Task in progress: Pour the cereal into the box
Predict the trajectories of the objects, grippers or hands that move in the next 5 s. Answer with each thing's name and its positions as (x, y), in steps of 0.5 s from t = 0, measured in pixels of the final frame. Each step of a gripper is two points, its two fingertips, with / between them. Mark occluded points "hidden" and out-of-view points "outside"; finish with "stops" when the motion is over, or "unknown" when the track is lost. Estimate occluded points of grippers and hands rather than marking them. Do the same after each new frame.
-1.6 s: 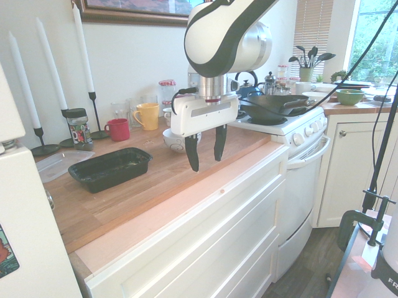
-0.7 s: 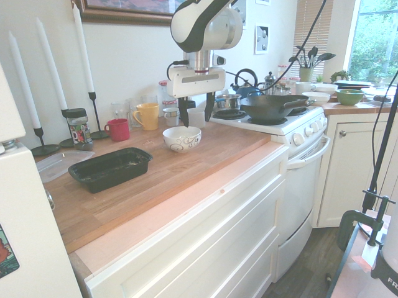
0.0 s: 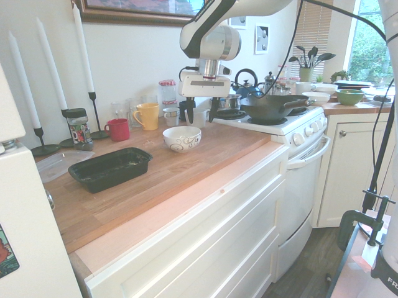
white patterned bowl: (182, 139) (182, 139) (182, 139) (182, 139) (182, 139) (180, 139) (179, 137) (179, 124) (168, 106) (138, 119) (133, 124)
cereal: hidden hidden hidden hidden hidden hidden hidden hidden (169, 109) (140, 122) (135, 130)
robot gripper: (191, 124)/(210, 122) (188, 131)/(207, 132) (185, 139)/(203, 142) (186, 140)/(202, 142) (188, 141)/(198, 143) (190, 141)/(196, 142) (192, 137)/(196, 139) (192, 123)/(196, 124) (182, 104)/(186, 105) (154, 114)/(157, 113) (149, 116)/(152, 113)

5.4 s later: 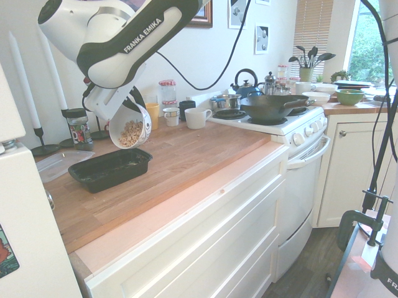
white patterned bowl: (130, 126) (128, 132) (127, 131) (126, 130) (126, 128) (129, 126) (133, 113) (144, 96) (169, 109) (181, 120) (185, 128)
cereal: (131, 133) (129, 141) (124, 151) (120, 161) (117, 168) stops
robot gripper: (143, 114)/(146, 110) (140, 118)/(142, 115) (139, 117)/(141, 114) (138, 117)/(140, 114) (139, 116)/(140, 113) (142, 114)/(144, 111) (146, 100)/(149, 97) (159, 87)/(162, 84) (183, 106)/(188, 106) (194, 119)/(199, 119) (197, 127)/(202, 127)

